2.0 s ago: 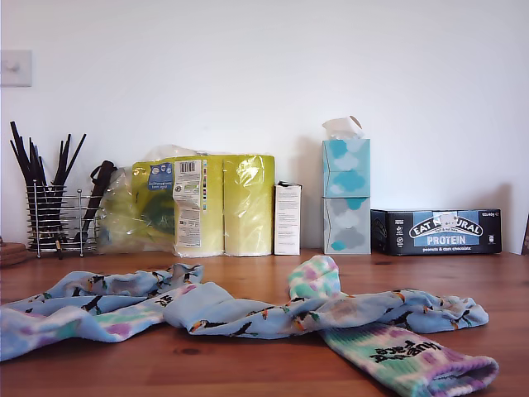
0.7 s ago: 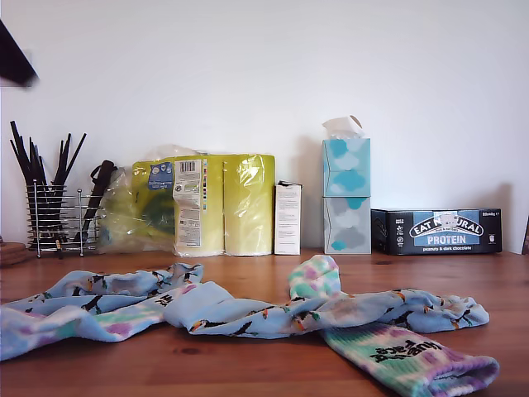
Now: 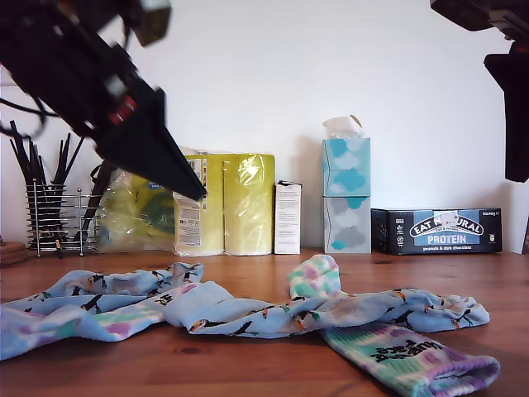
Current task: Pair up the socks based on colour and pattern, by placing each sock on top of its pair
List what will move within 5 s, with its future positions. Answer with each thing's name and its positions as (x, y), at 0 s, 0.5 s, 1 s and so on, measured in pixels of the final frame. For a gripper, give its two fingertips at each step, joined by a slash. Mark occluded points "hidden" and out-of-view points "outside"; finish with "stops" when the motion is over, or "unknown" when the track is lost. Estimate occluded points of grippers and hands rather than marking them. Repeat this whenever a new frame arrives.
light blue toucan sock: (321, 313) (321, 313) (321, 313) (323, 312) (302, 291) (159, 241) (119, 321) (177, 352) (184, 354) stops
left gripper: (201, 198)/(205, 193) (260, 280)/(263, 272) (298, 316)/(296, 303) (303, 321)/(305, 312) (288, 283)/(292, 278) (193, 214)/(198, 210) (129, 316)/(134, 311) (106, 333)/(72, 335) (122, 314)/(95, 300) (111, 317)/(85, 298) (74, 333)/(48, 312)
right gripper: (511, 179)/(522, 181) (510, 179)/(521, 181) (508, 178)/(518, 180) (504, 177)/(516, 180) (500, 176)/(511, 179) (487, 172)/(498, 175) (478, 169)/(489, 172) (474, 167)/(485, 171) (469, 166)/(480, 170) (469, 166)/(480, 170) (464, 165)/(474, 168)

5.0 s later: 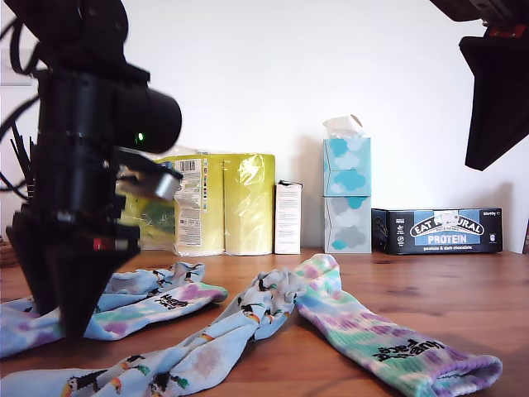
light blue toucan sock: (184, 354) (184, 354) (191, 350) (193, 348) (192, 348) (192, 348) (192, 348) (200, 364) stops
pastel tie-dye sock: (93, 321) (88, 295) (142, 211) (169, 158) (191, 144) (249, 143) (308, 142) (345, 141) (341, 178) (331, 128) (350, 227)
left gripper: (74, 337)/(46, 315) (68, 291)/(60, 283) (123, 183)/(120, 178) (153, 117)/(149, 113) (160, 101)/(158, 96) (173, 101)/(178, 94) (187, 102)/(198, 93) (255, 29)/(262, 25) (279, 17)/(287, 12) (241, 28)/(249, 24) (194, 58)/(202, 54)
right gripper: (469, 166)/(479, 170) (422, 150)/(430, 154) (311, 85)/(317, 90) (255, 81)/(266, 86) (269, 114)/(284, 117) (319, 125)/(330, 128) (369, 136)/(377, 139) (369, 43)/(377, 45) (364, 115)/(370, 117) (333, 93)/(337, 93) (353, 219)/(358, 219)

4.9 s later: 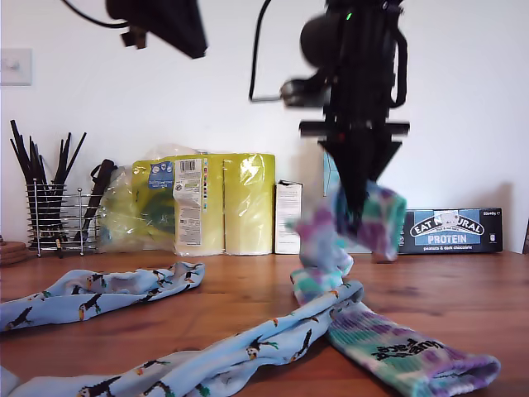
light blue toucan sock: (200, 364) (205, 365) (205, 366) (205, 366) (205, 366) (205, 366) (207, 367) (170, 356) (114, 340) (64, 325) (79, 334)
pastel tie-dye sock: (349, 227) (356, 225) (339, 277) (337, 283) (337, 283) (337, 283) (337, 283) (328, 287) (315, 294) (303, 299) (303, 299)
left gripper: (197, 57)/(204, 53) (171, 68)/(179, 65) (142, 81)/(149, 77) (142, 137)/(149, 132) (154, 160)/(160, 154) (221, 302)/(225, 293) (198, 359)/(207, 348) (138, 364)/(146, 353) (65, 352)/(69, 343) (0, 341)/(0, 334) (96, 274)/(76, 276)
right gripper: (353, 219)/(358, 219) (356, 215)/(362, 215) (364, 246)/(398, 245) (375, 64)/(408, 76) (412, 13)/(426, 24) (437, 16)/(446, 25) (438, 15)/(447, 24) (433, 27)/(442, 36) (427, 45)/(436, 53) (417, 74)/(427, 81) (348, 221)/(370, 229)

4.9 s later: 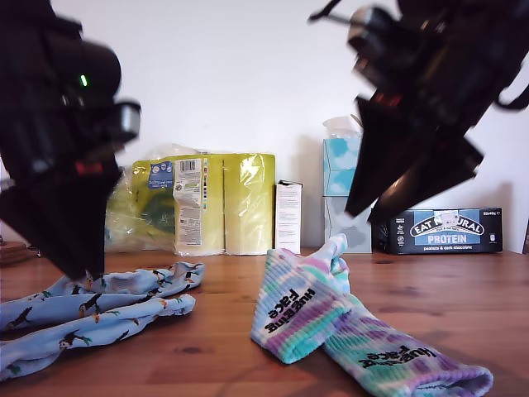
pastel tie-dye sock: (303, 299) (303, 299) (321, 269) (340, 239) (356, 217) (369, 208) (367, 258) (366, 309) stops
pastel tie-dye sock: (382, 346) (382, 346) (377, 345) (373, 344) stops
left gripper: (96, 278)/(77, 279) (93, 237)/(64, 246) (96, 236)/(68, 246) (99, 235)/(72, 245) (102, 235)/(75, 244) (103, 234)/(78, 243) (103, 234)/(78, 243) (103, 234)/(78, 243) (112, 230)/(90, 237) (115, 223)/(101, 227) (132, 240)/(124, 242)
right gripper: (350, 214)/(373, 222) (322, 284)/(349, 291) (350, 248)/(369, 253) (378, 213)/(388, 214) (398, 184)/(404, 183) (407, 164)/(414, 162) (403, 176)/(410, 175) (399, 189)/(406, 187) (338, 170)/(345, 165) (333, 78)/(338, 81) (376, 37)/(382, 45)

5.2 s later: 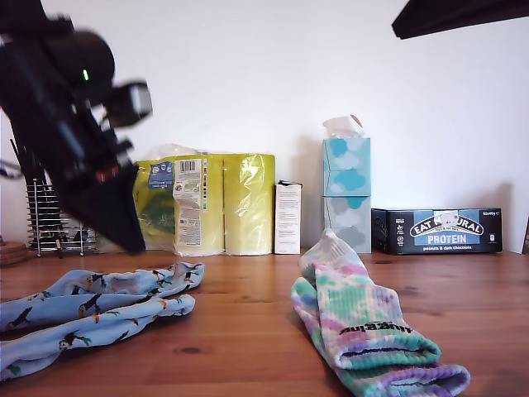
light blue toucan sock: (79, 334) (79, 335) (95, 338) (112, 339) (112, 339) (112, 339) (115, 341) (122, 342) (126, 338) (131, 335) (172, 346)
left gripper: (141, 250)/(135, 251) (134, 314)/(135, 306) (180, 309)/(179, 304) (235, 284)/(230, 284) (193, 265)/(188, 264) (121, 301)/(116, 299) (134, 319)/(131, 314) (146, 329)/(147, 322) (166, 317)/(165, 312) (187, 305)/(182, 303) (239, 317)/(233, 314)
right gripper: (394, 29)/(401, 38) (431, 80)/(442, 93) outside outside outside outside outside outside outside outside outside

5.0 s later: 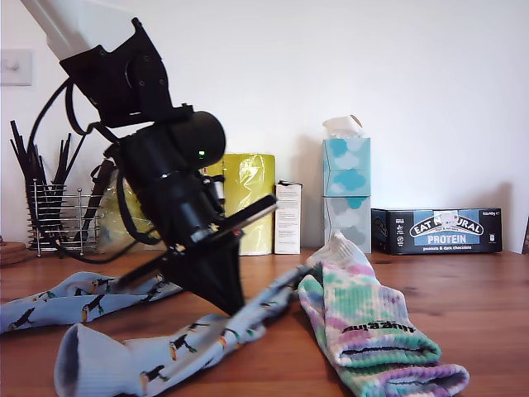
light blue toucan sock: (172, 346) (162, 343) (163, 345) (184, 346) (209, 347) (235, 347) stops
left gripper: (239, 317)/(233, 314) (198, 279)/(192, 278) (127, 369)/(120, 365) (136, 331)/(129, 327) (164, 261)/(159, 258) (193, 190)/(188, 189) (54, 236)/(51, 234) (6, 273)/(0, 267) (9, 287)/(0, 281) (7, 298)/(0, 293) (5, 308)/(0, 304)

